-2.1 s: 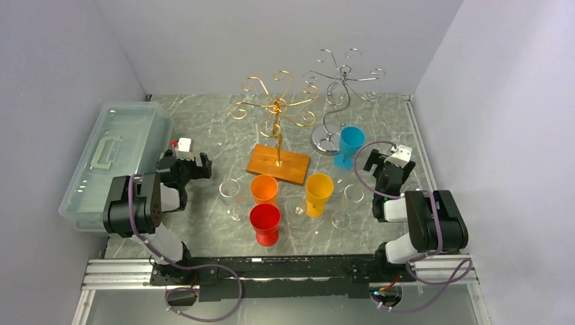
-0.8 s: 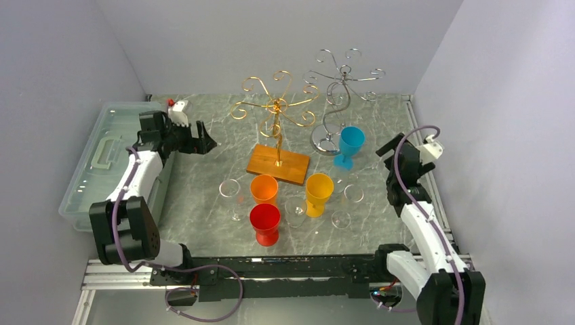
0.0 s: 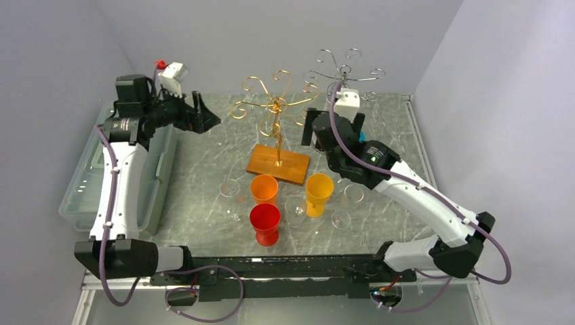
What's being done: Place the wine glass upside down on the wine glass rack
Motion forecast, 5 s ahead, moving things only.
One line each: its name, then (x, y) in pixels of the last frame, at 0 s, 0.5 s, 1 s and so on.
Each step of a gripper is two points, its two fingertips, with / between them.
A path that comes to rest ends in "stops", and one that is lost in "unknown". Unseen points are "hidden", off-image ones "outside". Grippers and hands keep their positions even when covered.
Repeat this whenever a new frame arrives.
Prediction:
gold wire rack with wooden base: (276, 127) (276, 127) (276, 127) (274, 127) (265, 123) stops
robot's left gripper: (200, 113)/(220, 120) (222, 112)/(241, 123) (235, 111)/(247, 117) (236, 111)/(246, 115) (221, 110)/(233, 113) (212, 96)/(236, 105) (199, 106)/(225, 117) (199, 113)/(224, 126) (198, 116)/(224, 129) (199, 117)/(224, 131) (202, 119)/(226, 134)
robot's right gripper: (311, 127)/(341, 130) (298, 109)/(330, 109) (296, 116)/(321, 114) (291, 121)/(313, 119) (278, 116)/(298, 113) (279, 118)/(309, 114) (282, 174)/(302, 167) (299, 209)/(315, 207) (298, 208)/(311, 209) (297, 207)/(309, 208) (303, 209)/(305, 209)

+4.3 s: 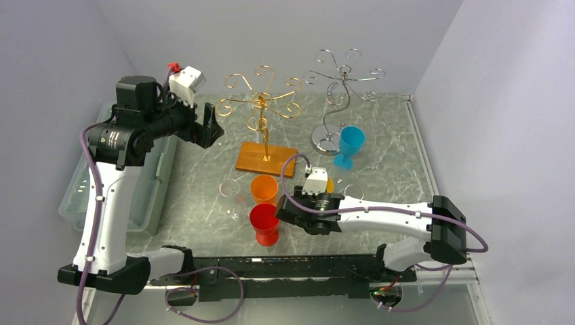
clear wine glass: hidden hidden hidden (283, 199) (260, 160) (246, 144) (241, 146) (238, 143) (230, 142) (219, 144) (216, 144)
robot's left gripper: (198, 117)/(223, 131) (201, 118)/(225, 133) (203, 118)/(227, 133) (209, 120)/(230, 136) (224, 134)/(238, 150) (225, 143)/(237, 159) (229, 143)/(234, 152) (232, 147)/(232, 147) (215, 130)/(215, 131) (205, 124)/(206, 125) (203, 124)/(203, 125)
robot's right gripper: (299, 207)/(311, 208) (300, 209)/(304, 209) (304, 211)/(307, 211) (302, 187)/(305, 187) (274, 147)/(277, 146) (259, 129)/(262, 128) (252, 134)/(255, 133) (253, 137)/(256, 136) (241, 149)/(265, 140) (246, 144)/(274, 132) (214, 160)/(239, 143)

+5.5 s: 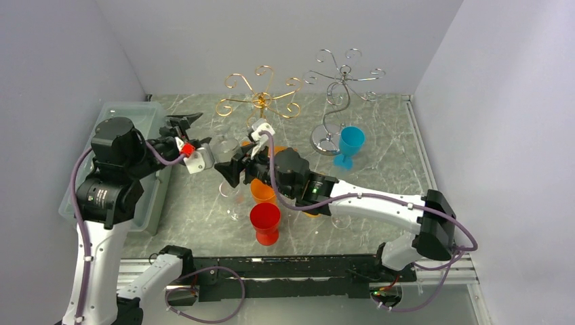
clear wine glass: (225, 145) (239, 140) (238, 138) (245, 137) (254, 139) stops
gold wire rack with wooden base: (262, 122) (262, 122) (262, 122) (263, 123) (263, 125) (263, 130) (263, 133) stops
robot's left gripper: (203, 114)/(211, 136) (191, 89)/(212, 111) (176, 90)/(199, 102) (191, 89)/(209, 100) (214, 100)/(225, 111) (199, 86)/(218, 98) (213, 89)/(225, 93) (213, 93)/(220, 96) (218, 95)/(221, 96) (220, 96)/(220, 96) (208, 95)/(209, 95)
robot's right gripper: (217, 163)/(234, 149) (231, 157)/(249, 146) (228, 150)/(247, 141) (231, 143)/(250, 135) (245, 146)/(263, 138) (249, 149)/(268, 142) stops

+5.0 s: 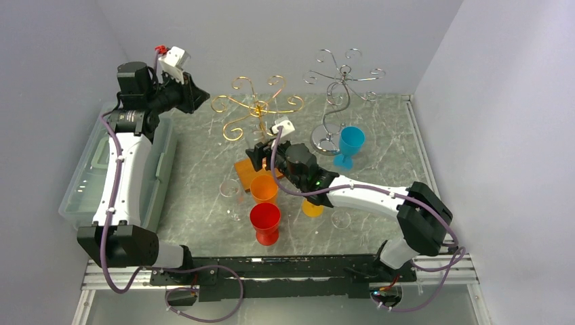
clear wine glass: (257, 139) (254, 143) (250, 147) (253, 140) (248, 139) (243, 137) (238, 137) (240, 142) (241, 146) (242, 149) (237, 146)
robot's left gripper: (206, 94)/(209, 95) (205, 97)/(213, 101) (208, 100)/(213, 103) (209, 102)/(214, 105) (210, 103)/(215, 106) (214, 105)/(217, 107) (215, 107)/(218, 109) stops
robot's right gripper: (248, 149)/(266, 140) (245, 157)/(261, 147) (242, 160)/(259, 149) (243, 150)/(261, 141) (241, 148)/(259, 138) (236, 148)/(254, 138) (228, 149)/(245, 138) (223, 157)/(239, 143) (231, 160)/(246, 145) (233, 160)/(251, 144) (236, 166)/(258, 145)

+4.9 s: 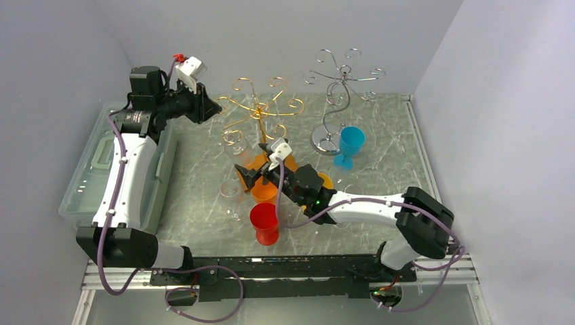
clear wine glass: (237, 146) (238, 145) (237, 145) (237, 145) (233, 140) (228, 133) (220, 124) (217, 122) (214, 120) (213, 130) (211, 152)
gold wire rack with wooden base: (261, 134) (261, 134) (261, 134) (261, 134) (260, 130) (257, 126) (255, 120) (253, 121) (251, 122) (249, 125) (244, 135)
robot's left gripper: (218, 106)/(222, 108) (215, 103)/(223, 109) (206, 95)/(221, 103) (212, 109)/(222, 112) (214, 107)/(219, 109) (213, 97)/(218, 98) (213, 89)/(218, 90) (210, 84)/(215, 85) (215, 84)/(220, 86) (206, 84)/(225, 89) (202, 86)/(224, 93)
robot's right gripper: (235, 165)/(257, 145) (244, 148)/(269, 128) (269, 101)/(298, 92) (293, 92)/(314, 89) (293, 102)/(306, 99) (290, 105)/(298, 103) (284, 104)/(292, 103) (278, 98)/(286, 97) (268, 115)/(283, 112) (273, 123)/(294, 119) (292, 128)/(315, 123)

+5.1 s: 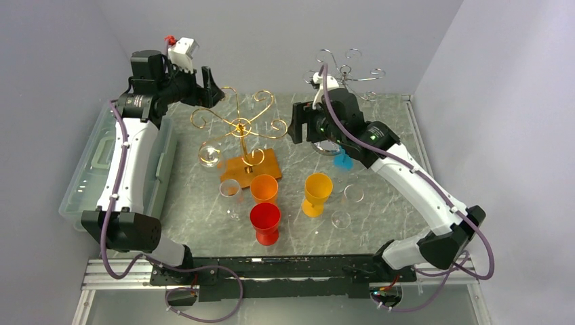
clear wine glass: (211, 159) (210, 151) (208, 144) (207, 143) (206, 141) stops
orange plastic goblet: (264, 193) (264, 193) (264, 193) (264, 193) (264, 193) (264, 193) (264, 193) (264, 193) (264, 193) (269, 181) (277, 160)
robot's left gripper: (202, 89)/(224, 95) (187, 80)/(214, 86) (174, 89)/(198, 95) (176, 120)/(193, 125) (182, 117)/(196, 120) (184, 108)/(198, 110) (178, 105)/(199, 109) (159, 106)/(188, 112) (150, 101)/(181, 108) (156, 100)/(185, 107) (168, 96)/(195, 104)
robot's right gripper: (289, 130)/(311, 125) (290, 110)/(314, 105) (271, 93)/(294, 88) (259, 98)/(278, 93) (263, 110)/(280, 106) (267, 112)/(288, 108) (279, 99)/(304, 95) (277, 155)/(300, 146) (268, 179)/(284, 172) (275, 180)/(276, 179) (295, 141)/(295, 141)

